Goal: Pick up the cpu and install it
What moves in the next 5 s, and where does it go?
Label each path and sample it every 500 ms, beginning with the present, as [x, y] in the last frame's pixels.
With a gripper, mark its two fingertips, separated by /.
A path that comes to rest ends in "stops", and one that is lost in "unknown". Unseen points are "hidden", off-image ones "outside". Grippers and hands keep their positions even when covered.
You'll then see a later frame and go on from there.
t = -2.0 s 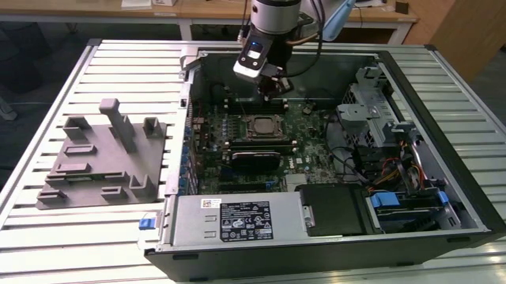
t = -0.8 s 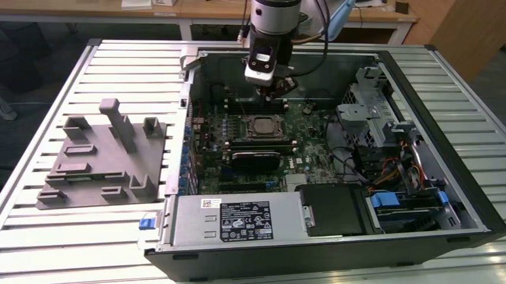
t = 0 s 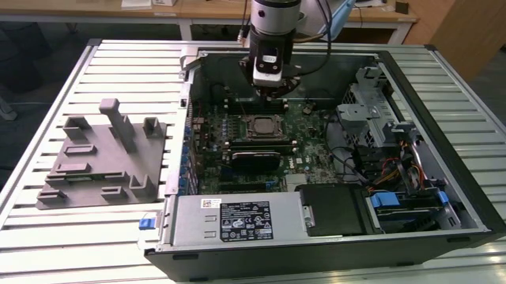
gripper: [265, 115]/[264, 115] [265, 115]/[264, 115] [265, 116]/[264, 115] [265, 116]/[264, 115] [265, 116]/[264, 115] [265, 116]/[264, 116] [265, 116]/[264, 116] [259, 116]/[258, 116] [251, 117]/[250, 116] [245, 117]/[244, 117] [239, 117]/[238, 117]

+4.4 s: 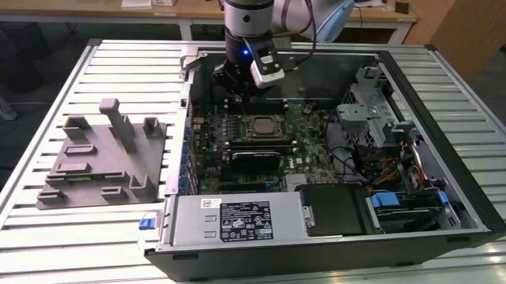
metal CPU socket lever: [241, 106] [241, 106] [241, 106] [241, 106] [241, 106] [241, 106] [241, 106] [242, 107] [249, 108] [255, 109] [260, 110]
gripper: [246, 117]/[245, 117] [240, 117]/[239, 117] [236, 117]/[235, 117] [235, 116]/[234, 116] [235, 116]/[234, 116] [232, 112]/[231, 112] [232, 110]/[231, 110] [235, 109]/[234, 109] [241, 109]/[241, 109] [244, 109]/[243, 109] [248, 109]/[247, 109]

